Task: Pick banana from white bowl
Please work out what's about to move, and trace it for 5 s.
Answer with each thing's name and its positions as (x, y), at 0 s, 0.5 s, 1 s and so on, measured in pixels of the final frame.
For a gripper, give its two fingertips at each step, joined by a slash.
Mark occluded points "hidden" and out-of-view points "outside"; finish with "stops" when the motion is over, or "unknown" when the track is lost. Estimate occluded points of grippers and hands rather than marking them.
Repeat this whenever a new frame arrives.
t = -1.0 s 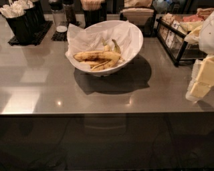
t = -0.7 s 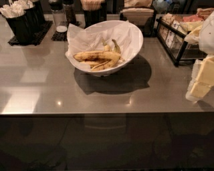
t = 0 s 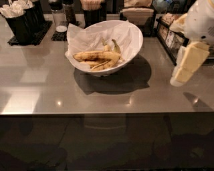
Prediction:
robot gripper with yellow fingers: (175, 83)/(171, 28) (149, 62)/(145, 15) (121, 54)/(117, 15) (103, 54)/(99, 20) (104, 57)/(103, 24) (104, 58)/(104, 29) (101, 57)/(100, 37) (98, 58)/(97, 43) (96, 62)/(95, 45) (96, 61)/(95, 48) (96, 59)/(95, 51)

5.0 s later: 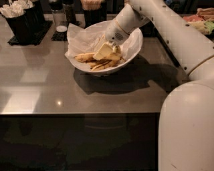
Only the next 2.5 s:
spotted yellow banana: (98, 57) (100, 56) (103, 52) (111, 49) (119, 46) (124, 43)
robot gripper with yellow fingers: (96, 59)/(95, 51) (97, 58)/(96, 50) (100, 54)/(99, 46) (107, 50)/(106, 43) (114, 47)/(113, 39) (119, 44)/(118, 36)

